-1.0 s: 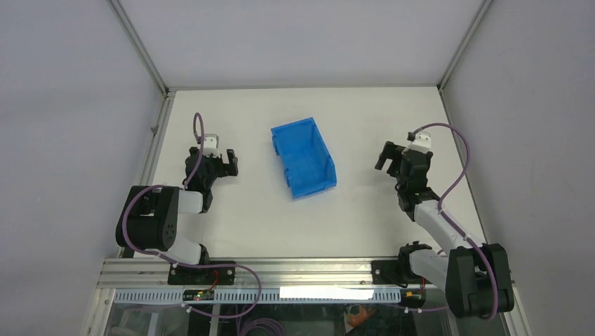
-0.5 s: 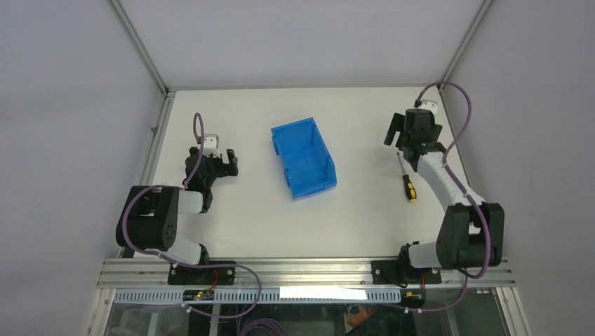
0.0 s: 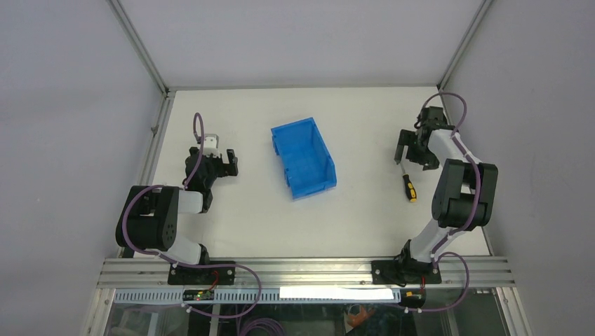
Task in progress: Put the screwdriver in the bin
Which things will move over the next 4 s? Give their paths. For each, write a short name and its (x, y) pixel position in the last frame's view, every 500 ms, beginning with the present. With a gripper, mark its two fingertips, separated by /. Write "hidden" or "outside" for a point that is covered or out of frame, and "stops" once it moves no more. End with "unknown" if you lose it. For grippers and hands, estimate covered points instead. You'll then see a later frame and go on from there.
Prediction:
black and yellow screwdriver: (406, 179) (406, 179) (411, 170) (378, 144) (319, 153) (306, 160) (304, 166) stops
robot's right gripper: (399, 162)/(422, 167) (398, 182)/(419, 187) (409, 179)/(413, 180) (373, 148)/(378, 148) (311, 159)/(316, 157) (308, 169)/(313, 167) (303, 169)/(313, 165) (323, 134)/(347, 129) (393, 142)/(422, 148)

